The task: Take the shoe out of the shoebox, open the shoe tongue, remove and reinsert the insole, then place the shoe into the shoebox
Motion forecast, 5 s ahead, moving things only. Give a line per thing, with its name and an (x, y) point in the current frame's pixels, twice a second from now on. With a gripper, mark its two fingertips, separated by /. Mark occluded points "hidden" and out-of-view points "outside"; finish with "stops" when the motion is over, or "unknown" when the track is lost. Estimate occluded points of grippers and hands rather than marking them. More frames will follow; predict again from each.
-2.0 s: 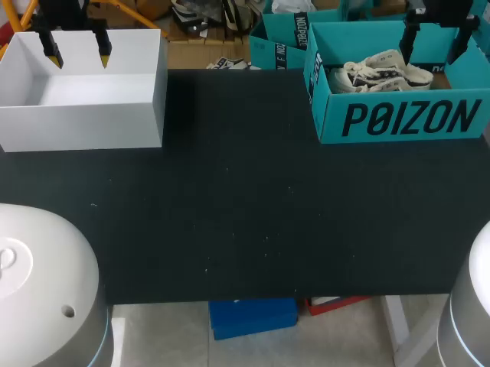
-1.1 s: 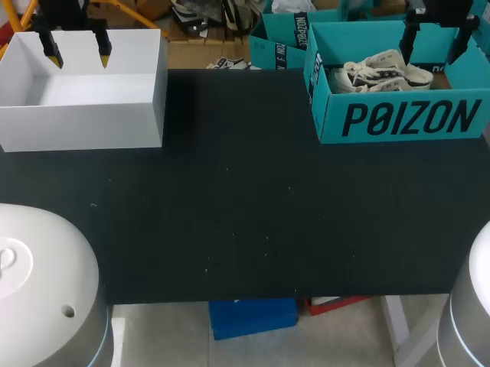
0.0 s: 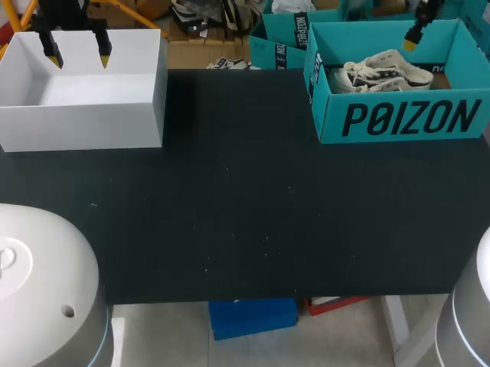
black and white canvas shoe: (389, 100) (389, 100) (389, 100) (389, 100) (389, 100) (389, 100) (389, 100) (391, 97) (394, 91) (392, 78) (386, 60)
robot's right gripper: (406, 49)/(420, 27) (416, 56)/(410, 29) (407, 57)/(398, 48) (399, 70)/(392, 64) (397, 81)/(392, 76) (390, 90)/(386, 85) (384, 101)/(381, 96) (380, 103)/(380, 103) (383, 92)/(383, 92) (397, 71)/(397, 71) (403, 44)/(403, 43)

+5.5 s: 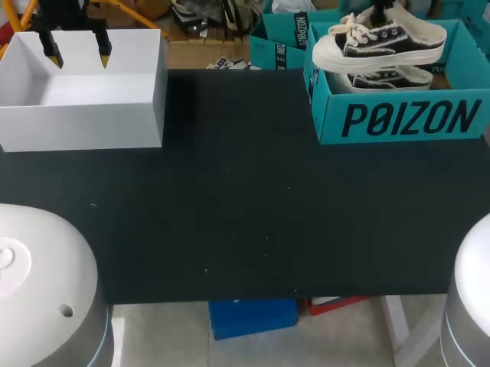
black and white canvas shoe: (380, 42) (329, 77) (278, 112) (236, 144) (229, 164) (223, 184) (221, 188) stops
robot's right gripper: (374, 33)/(374, 33) (330, 48)/(330, 48) (269, 92)/(269, 91) (232, 133)/(232, 132) (221, 158)/(221, 157) (220, 173)/(220, 170) (223, 162)/(223, 138) (225, 146)/(230, 115) (245, 156)/(246, 124) (257, 155)/(254, 125) (254, 157)/(253, 127)

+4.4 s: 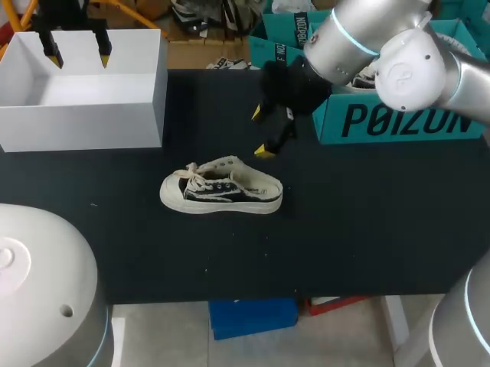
robot's right gripper: (257, 155)/(254, 125) (255, 153)/(253, 123) (258, 173)/(260, 144) (262, 191)/(265, 162) (262, 200)/(267, 172) (262, 207)/(267, 180) (258, 211)/(264, 184) (254, 212)/(259, 186) stops

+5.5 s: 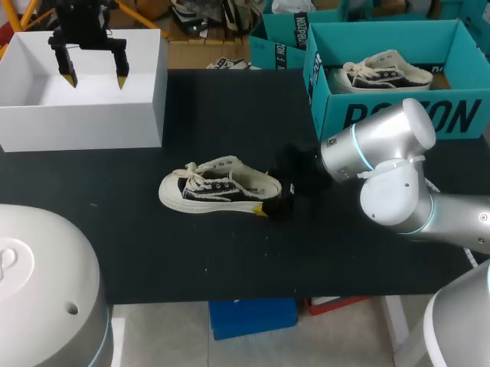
robot's left gripper: (77, 84)/(118, 85) (113, 130)/(155, 131) (132, 143)/(173, 145) (132, 143)/(173, 145) (164, 157)/(205, 161) (199, 166)/(239, 173) (208, 171)/(246, 180) (205, 174)/(242, 184) (217, 178)/(232, 183) (223, 174)/(224, 175) (211, 166)/(212, 166)

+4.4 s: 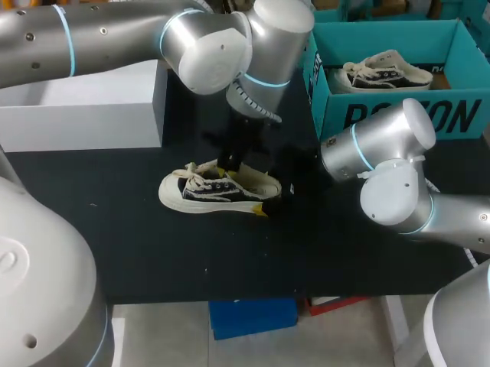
robot's left gripper: (223, 176)/(224, 176) (214, 168)/(215, 168) (198, 164)/(199, 164) (189, 159)/(190, 159) (183, 165)/(183, 165) (170, 177)/(171, 176) (161, 172)/(182, 171) (180, 158)/(206, 166) (214, 153)/(215, 154) (216, 154)/(216, 154) (227, 153)/(227, 153)

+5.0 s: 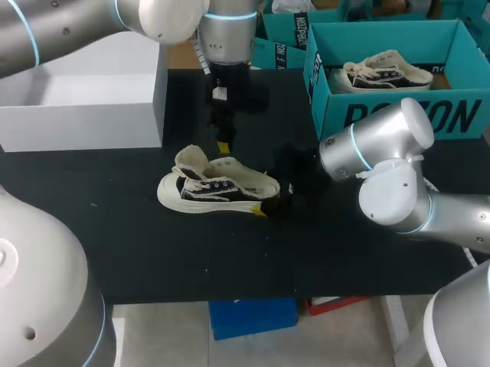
robot's left gripper: (227, 153)/(227, 153) (222, 161)/(222, 161) (223, 164)/(223, 164) (225, 176)/(225, 176) (226, 191)/(226, 191) (227, 198)/(227, 198) (228, 206)/(228, 206) (226, 205)/(226, 205) (225, 207)/(225, 207) (226, 206)/(225, 207) (226, 200)/(224, 209)

